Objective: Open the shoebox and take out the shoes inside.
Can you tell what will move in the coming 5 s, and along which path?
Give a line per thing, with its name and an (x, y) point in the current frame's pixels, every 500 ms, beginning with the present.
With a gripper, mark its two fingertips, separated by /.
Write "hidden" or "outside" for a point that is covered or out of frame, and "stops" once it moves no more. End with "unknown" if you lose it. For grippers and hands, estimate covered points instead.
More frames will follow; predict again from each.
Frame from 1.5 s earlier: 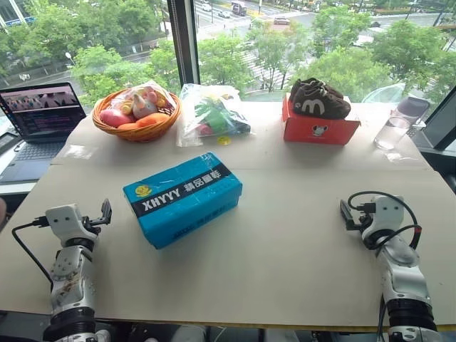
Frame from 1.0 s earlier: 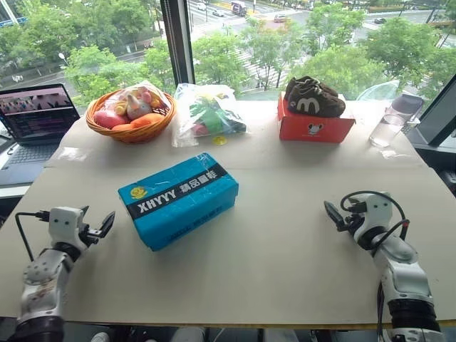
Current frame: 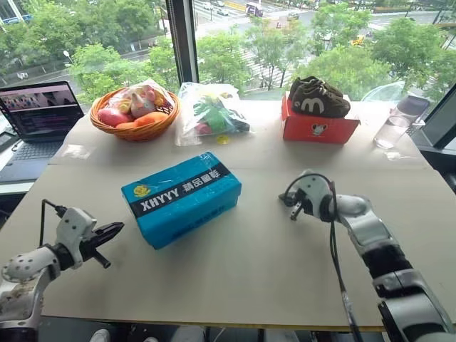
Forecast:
blue shoebox: (183, 199) (195, 195) (207, 191) (231, 185) (234, 194) (234, 199) (232, 199) (232, 199) (237, 199) (234, 197) (234, 192)
left gripper: (122, 222)/(124, 224) (140, 211)/(142, 214) (158, 200)/(160, 203) (189, 197)/(190, 200) (185, 199)/(186, 202) (184, 205)/(185, 208) (175, 211)/(176, 214) (177, 269)/(178, 271) (175, 262)/(177, 266) (188, 251)/(190, 254) (192, 250)/(194, 253)
right gripper: (278, 197)/(280, 194) (270, 203)/(272, 201) (262, 210)/(264, 207) (276, 202)/(277, 199) (279, 223)/(281, 220) (280, 228)/(281, 225) (291, 229)/(292, 227) (296, 275)/(297, 272) (257, 244)/(259, 242) (258, 227)/(260, 224) (254, 202)/(256, 199)

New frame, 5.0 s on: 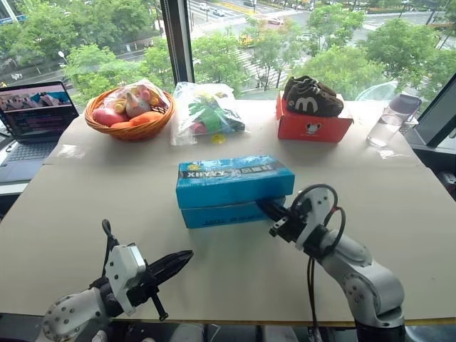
blue shoebox: (234, 192) (230, 191) (227, 189) (225, 188) (225, 188) (220, 188) (209, 189) (207, 189) (207, 189) (211, 173) (218, 169)
white child's shoe: hidden hidden hidden (225, 197) (224, 197) (219, 197) (208, 198) (206, 198) (206, 197) (210, 181) (218, 172)
white child's shoe: hidden hidden hidden (222, 182) (222, 182) (218, 183) (209, 183) (207, 183) (207, 183) (215, 166) (223, 160)
left gripper: (192, 250)/(194, 253) (195, 252)/(197, 255) (199, 254)/(200, 257) (199, 256)/(200, 259) (183, 239)/(185, 242) (150, 208)/(152, 211) (149, 190)/(150, 192) (145, 187)/(146, 190) (140, 210)/(141, 213) stops
right gripper: (254, 202)/(256, 199) (243, 187)/(245, 184) (232, 171)/(233, 168) (218, 178)/(226, 161) (211, 191)/(225, 166) (219, 195)/(232, 174) (199, 196)/(216, 180) (199, 192)/(212, 182) (204, 191)/(208, 187) (209, 168)/(212, 165) (211, 159)/(214, 156)

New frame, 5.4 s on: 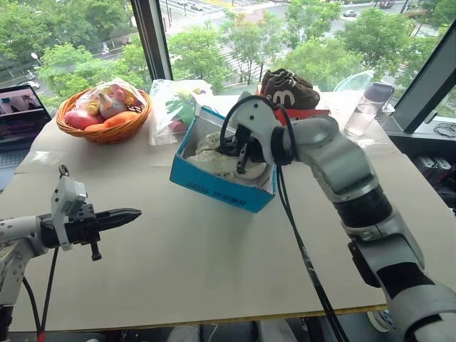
blue shoebox: (225, 162) (219, 170) (239, 169) (227, 182) (227, 182) (227, 182) (227, 182) (228, 182) (226, 183) (224, 183) (222, 183)
white child's shoe: (225, 162) (219, 170) (237, 154) (243, 122) (310, 152) (337, 174) (338, 181) stops
white child's shoe: (229, 150) (219, 158) (237, 160) (222, 185) (222, 185) (222, 185) (222, 185) (224, 185) (222, 185) (220, 185) (218, 180)
left gripper: (140, 210)/(142, 213) (142, 209)/(144, 212) (144, 208)/(145, 211) (145, 209)/(146, 212) (147, 209)/(149, 212) stops
right gripper: (215, 150)/(219, 147) (212, 157)/(215, 154) (227, 145)/(230, 141) (235, 115)/(238, 110) (303, 144)/(307, 140) (324, 179)/(339, 166) (274, 160)/(294, 133) (226, 157)/(239, 131) (223, 170)/(233, 150) (220, 182)/(228, 169) (218, 181)/(224, 173)

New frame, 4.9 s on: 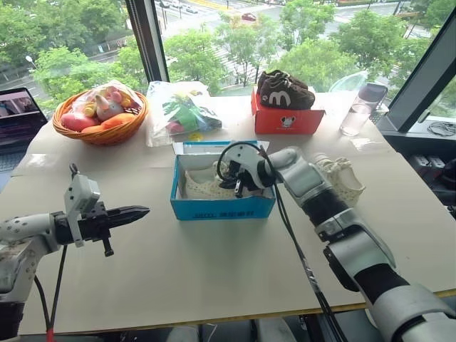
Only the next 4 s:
blue shoebox: (223, 183) (217, 180) (222, 181) (221, 181) (223, 181) (224, 181) (223, 181) (227, 181) (232, 181)
white child's shoe: (336, 180) (336, 180) (341, 183) (340, 181) (342, 183) (344, 184) (345, 181) (349, 180) (354, 182)
white child's shoe: (219, 184) (213, 163) (257, 110) (313, 142) (328, 171) (327, 184) (328, 190) (333, 192) (337, 193)
left gripper: (149, 208)/(150, 211) (147, 206)/(148, 209) (147, 204)/(148, 207) (151, 203)/(153, 206) (152, 204)/(154, 207) (153, 204)/(155, 207) (154, 207)/(155, 210) (152, 202)/(154, 204) (136, 201)/(139, 202)
right gripper: (219, 186)/(224, 178) (216, 162)/(222, 153) (265, 113)/(270, 107) (316, 142)/(322, 137) (325, 170)/(331, 166) (319, 190)/(331, 174) (330, 190)/(349, 175) (320, 192)/(342, 183) (316, 204)/(342, 196)

